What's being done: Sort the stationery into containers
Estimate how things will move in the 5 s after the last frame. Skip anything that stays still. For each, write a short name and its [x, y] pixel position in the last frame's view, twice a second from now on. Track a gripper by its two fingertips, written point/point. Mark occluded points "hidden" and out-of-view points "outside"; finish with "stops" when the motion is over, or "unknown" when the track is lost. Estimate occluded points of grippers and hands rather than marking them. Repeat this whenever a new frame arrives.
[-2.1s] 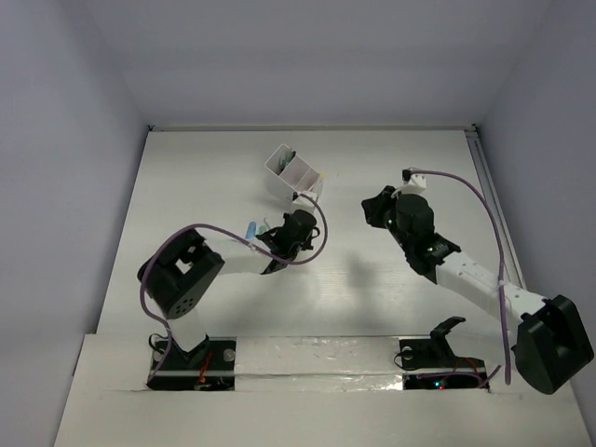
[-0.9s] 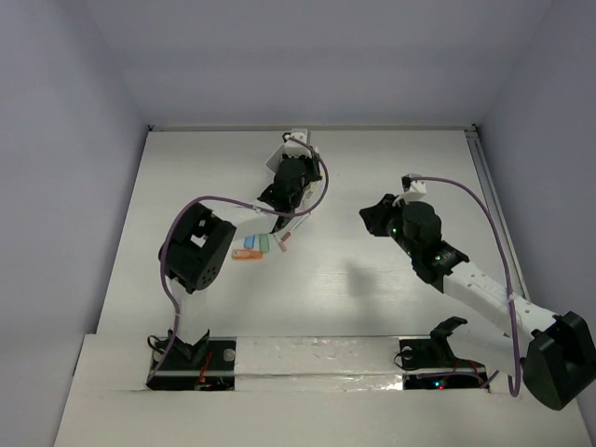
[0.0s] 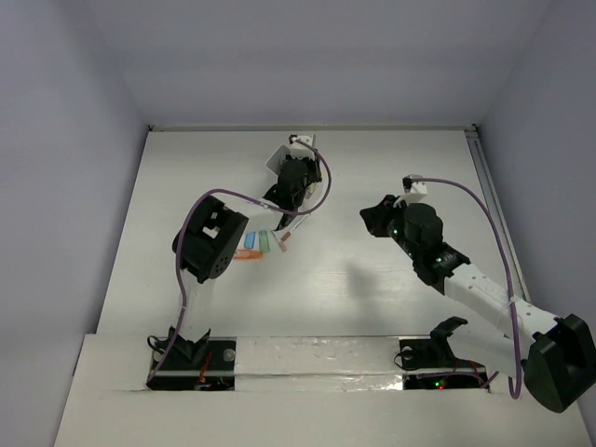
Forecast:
white marker with peach cap: [276, 236] [276, 236] [276, 236] [276, 236] [276, 236] [276, 235] [279, 224] [280, 199] [318, 173] [313, 181] [311, 182]
robot's left gripper: [312, 155]/[318, 156] [310, 153]/[318, 154] [285, 147]/[288, 147] [245, 195]/[247, 195] [235, 210]/[237, 210] [238, 212]/[241, 212] [238, 212]/[241, 212] [245, 214]/[247, 214] [274, 228]/[276, 228] [287, 229]/[289, 229] [289, 232]/[291, 233]
robot's right gripper: [361, 210]/[362, 210] [357, 213]/[357, 213] [308, 228]/[308, 228] [274, 231]/[278, 228] [272, 231]/[276, 228] [268, 227]/[272, 224] [269, 224]/[270, 223] [272, 179]/[274, 178] [322, 146]/[324, 146] [316, 158]/[317, 159] [311, 159]/[315, 160]

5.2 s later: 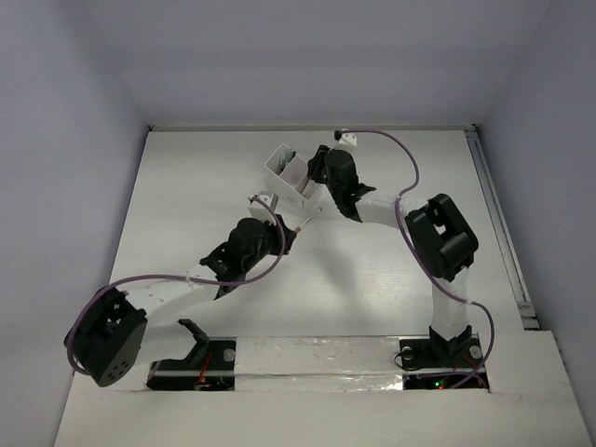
white marker with brown cap: [306, 222] hidden hidden hidden hidden [313, 226] [314, 224] [321, 186] [318, 164] [314, 163] [312, 167]
robot's left gripper: [291, 232]/[295, 233] [306, 225]/[313, 228] [310, 215]/[318, 219] [307, 216]/[315, 220] [311, 220]/[316, 222] [314, 218]/[321, 220] [316, 219]/[320, 220] [322, 153]/[326, 153] [316, 154]/[320, 154] stops
robot's right gripper: [310, 161]/[317, 162] [313, 147]/[329, 149] [323, 170]/[338, 171] [325, 174]/[340, 174] [332, 173]/[347, 174] [340, 180]/[355, 181] [353, 185]/[368, 186] [356, 197]/[370, 198] stops

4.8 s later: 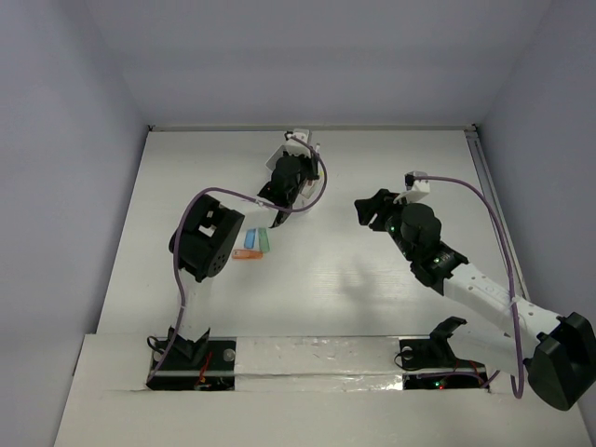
white marker with brown cap: [313, 165] [310, 174] [307, 182] stops
green highlighter: [264, 239] [264, 239] [264, 239] [264, 239] [264, 239] [264, 239] [268, 239] [276, 239] [286, 227] [305, 167] [300, 163]
robot's left gripper: [315, 153]/[318, 154] [309, 160]/[318, 161] [301, 140]/[318, 141] [287, 146]/[306, 146] [273, 160]/[292, 162] [271, 164]/[291, 166] [263, 178]/[276, 176] [221, 204]/[230, 198] [228, 222]/[240, 215] [236, 227]/[255, 217] [238, 234]/[259, 226]
robot's right gripper: [356, 200]/[370, 201] [356, 200]/[370, 201] [359, 203]/[359, 203] [291, 228]/[300, 226] [257, 241]/[275, 234] [258, 237]/[272, 231] [261, 234]/[273, 227] [267, 234]/[271, 231] [275, 214]/[280, 212] [301, 145]/[306, 145] [299, 139]/[304, 140]

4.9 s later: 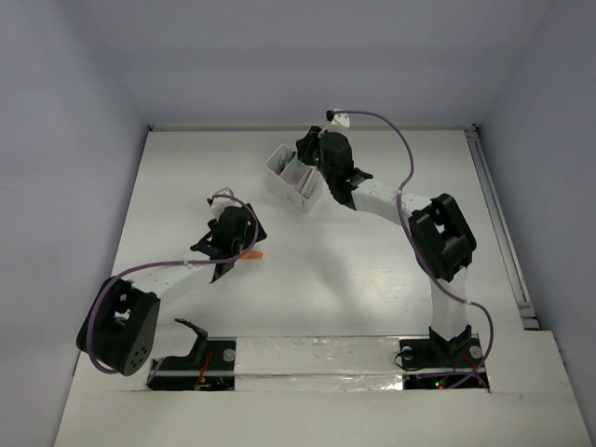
green highlighter: [301, 162] [297, 169] [296, 177] [295, 180] [295, 180] [295, 180] hidden hidden hidden hidden hidden
blue highlighter: hidden [250, 235] [250, 235] [250, 235] [250, 235] [251, 235] [279, 188] hidden hidden [308, 185] [308, 188]
robot's left gripper: [239, 235]/[260, 227] [239, 233]/[260, 225] [240, 227]/[263, 219] [242, 227]/[261, 222] [243, 231]/[255, 228] [244, 229]/[251, 227] [267, 171]/[274, 168] [293, 147]/[300, 145] [288, 149]/[295, 148] [285, 153]/[296, 151] [282, 139]/[294, 137]
robot's right gripper: [299, 141]/[304, 142] [298, 149]/[302, 150] [293, 157]/[306, 159] [307, 149]/[318, 151] [317, 165]/[329, 167] [328, 163]/[340, 165] [339, 192]/[339, 192] [339, 202]/[339, 202] [340, 202]/[340, 202] [341, 202]/[341, 202] [333, 200]/[333, 200]

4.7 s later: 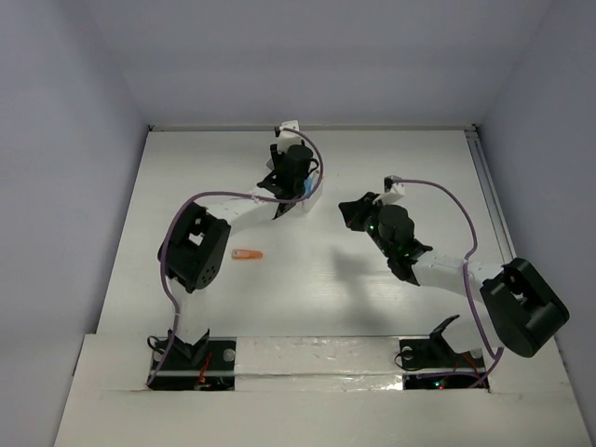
robot's left gripper: [286, 158]/[297, 157] [293, 139]/[297, 138] [309, 194]/[317, 194] [305, 189]/[314, 188] [301, 185]/[312, 184] [305, 186]/[309, 186] [301, 185]/[304, 185] [301, 182]/[311, 181] [304, 183]/[307, 183] [302, 183]/[305, 183] [298, 162]/[302, 162]
robot's right gripper: [340, 203]/[340, 203] [322, 190]/[322, 190] [335, 197]/[335, 197] stops

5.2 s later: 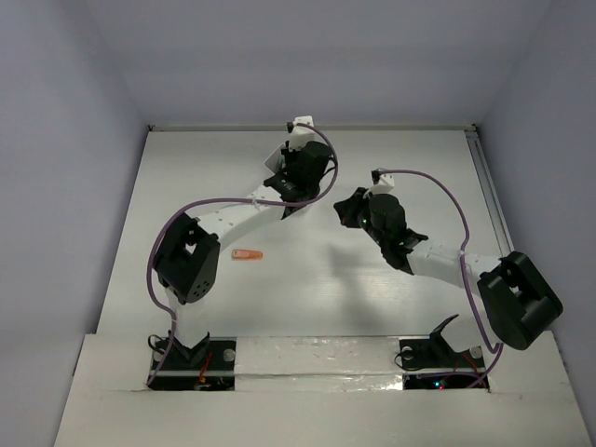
orange highlighter: [247, 254] [247, 254] [247, 254] [247, 254] [247, 254] [247, 254] [247, 254] [255, 248] [298, 168] [302, 156] [297, 163]
robot's left gripper: [296, 158]/[299, 157] [285, 155]/[288, 155] [282, 159]/[293, 158] [280, 157]/[288, 155] [237, 180]/[239, 179] [193, 203]/[205, 198] [175, 211]/[186, 206] [171, 213]/[184, 208] [181, 212]/[195, 206] [182, 206]/[197, 201] [183, 201]/[198, 196]
robot's right gripper: [335, 203]/[335, 203] [335, 203]/[335, 203] [335, 203]/[335, 203] [324, 206]/[324, 206] [263, 230]/[269, 223] [238, 250]/[248, 233] [233, 260]/[236, 251] [238, 249]/[241, 243] [290, 141]/[297, 140] [298, 137]/[304, 138] [299, 146]/[304, 147]

